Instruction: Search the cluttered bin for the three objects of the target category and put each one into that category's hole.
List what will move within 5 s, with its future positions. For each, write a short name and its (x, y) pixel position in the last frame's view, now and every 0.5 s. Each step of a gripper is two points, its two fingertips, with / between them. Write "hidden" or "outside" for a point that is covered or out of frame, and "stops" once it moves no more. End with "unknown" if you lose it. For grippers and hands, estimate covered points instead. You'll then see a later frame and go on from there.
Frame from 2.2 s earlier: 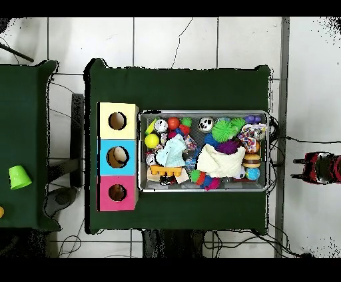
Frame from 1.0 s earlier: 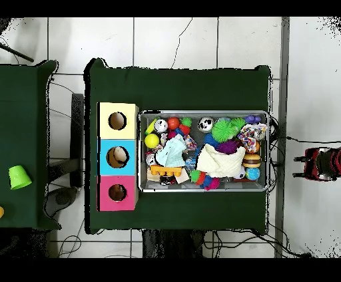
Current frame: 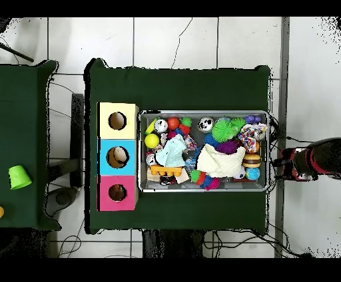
gripper: (284, 174)/(283, 162) (274, 174)/(272, 162) (258, 170)/(256, 159) (237, 167)/(236, 156) (228, 162)/(227, 150) (225, 159)/(225, 148) (224, 162)/(224, 151) (224, 162)/(224, 152) (224, 162)/(225, 152) (223, 161)/(225, 151) (224, 157)/(224, 157)

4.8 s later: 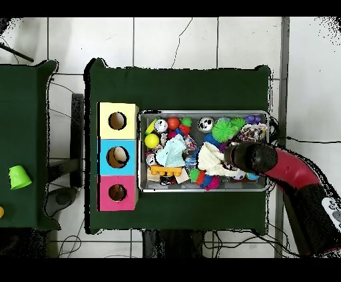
cream knitted cloth: (220, 161) (220, 161) (216, 160) (208, 159) (204, 158) (204, 159) (200, 159) (195, 161) (188, 164) (184, 164) (184, 164)
gripper: (223, 160)/(225, 152) (224, 157)/(224, 156) (222, 155)/(222, 155) (209, 151)/(210, 151) (206, 151)/(206, 151) (208, 153)/(208, 153) (205, 153)/(205, 153) (196, 154)/(196, 154) (184, 158)/(184, 158) (185, 152)/(186, 152) (186, 153)/(186, 153)

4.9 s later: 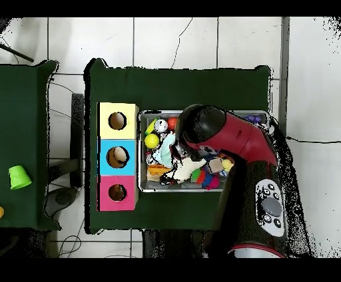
cream knitted cloth: (184, 164) (185, 163) (184, 162) (184, 162) (183, 162) (183, 161) (181, 160) (178, 158) (173, 157) (173, 158) (178, 160)
gripper: (186, 153)/(186, 153) (192, 151)/(192, 151) (191, 155)/(191, 155) (192, 155)/(192, 155) (192, 154)/(192, 154) (189, 155)/(190, 155) (189, 151)/(189, 151) (183, 149)/(183, 149) (173, 152)/(173, 152) (175, 153)/(175, 153) (183, 156)/(183, 156)

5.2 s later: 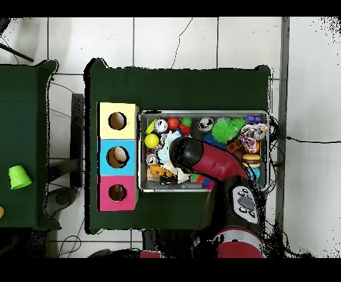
gripper: (185, 156)/(185, 156) (186, 155)/(187, 154) (180, 157)/(189, 152) (179, 158)/(188, 154) (179, 161)/(189, 156) (191, 153)/(201, 148) (207, 151)/(217, 146) (216, 152)/(226, 147) (213, 154)/(222, 149) (211, 158)/(221, 154) (213, 163)/(222, 159)

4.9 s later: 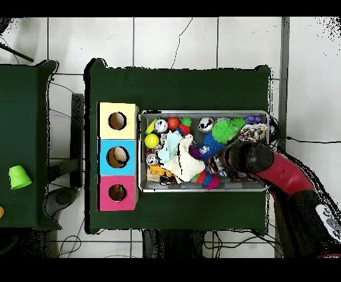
pale yellow toy: hidden hidden hidden hidden (230, 167) (230, 167) (230, 167) (230, 165) (229, 164) (224, 161) (216, 157)
gripper: (213, 163)/(221, 159) (216, 164)/(224, 160) (214, 164)/(222, 159) (217, 164)/(226, 159) (225, 166)/(234, 161) (225, 168)/(233, 163) (227, 166)/(235, 161) (229, 163)/(233, 161) (231, 160)/(231, 160) (223, 153)/(223, 153) (216, 151)/(216, 151)

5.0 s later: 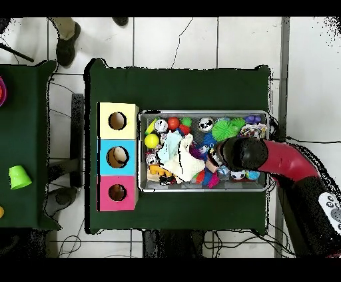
gripper: (216, 151)/(216, 151) (220, 151)/(220, 151) (214, 149)/(214, 149) (200, 148)/(200, 148) (197, 149)/(197, 149) (196, 158)/(196, 158) (190, 169)/(190, 169) (185, 173)/(185, 172) (178, 176)/(178, 176) (168, 178)/(168, 178) (160, 179)/(160, 179)

